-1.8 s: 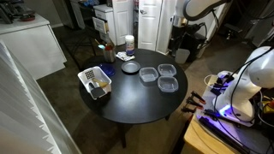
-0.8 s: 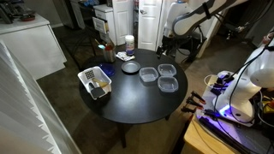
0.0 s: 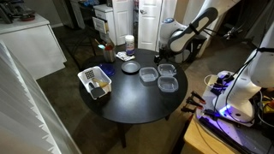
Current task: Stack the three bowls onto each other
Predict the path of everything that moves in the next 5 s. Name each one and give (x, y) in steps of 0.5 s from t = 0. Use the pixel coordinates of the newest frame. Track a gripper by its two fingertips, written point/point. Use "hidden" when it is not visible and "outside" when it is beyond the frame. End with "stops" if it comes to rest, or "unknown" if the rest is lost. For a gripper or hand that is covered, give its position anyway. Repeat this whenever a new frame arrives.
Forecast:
clear plastic bowl: (168, 84) (168, 84) (168, 84) (168, 84) (168, 84) (171, 82) (174, 81) (167, 75) (160, 69) (154, 66) (151, 71)
gripper: (167, 62)/(158, 65) (167, 63)/(158, 66) (165, 70)/(156, 73) (165, 81)/(156, 83) (162, 85)/(157, 86) (162, 85)/(161, 85) (166, 85)/(166, 86) (161, 74)/(160, 74) (152, 62)/(152, 62) (145, 65)/(145, 65) (144, 71)/(143, 71)

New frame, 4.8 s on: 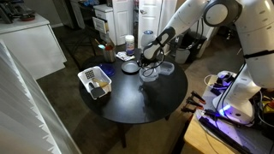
clear plastic bowl: (165, 68) (165, 68) (165, 68) (165, 68) (165, 68) (165, 68) (166, 68) (166, 68) (167, 66) (167, 62) (161, 62)
gripper: (143, 69)/(143, 69) (145, 71)/(142, 72) (151, 70)/(144, 71) (162, 65)/(153, 66) (166, 65)/(157, 64) (165, 67)/(157, 66) (163, 64)/(156, 63) (161, 69)/(157, 69) (159, 68)/(158, 68) (160, 62)/(159, 62) (155, 61)/(154, 61)

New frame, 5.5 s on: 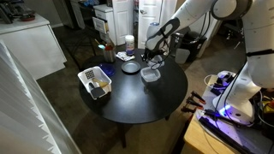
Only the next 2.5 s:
clear plastic bowl: (155, 62) (153, 67) (152, 72) stops
gripper: (147, 63)/(147, 63) (144, 67)/(143, 67) (144, 72)/(144, 72) (148, 72)/(144, 73) (152, 70)/(144, 71) (153, 68)/(145, 69)

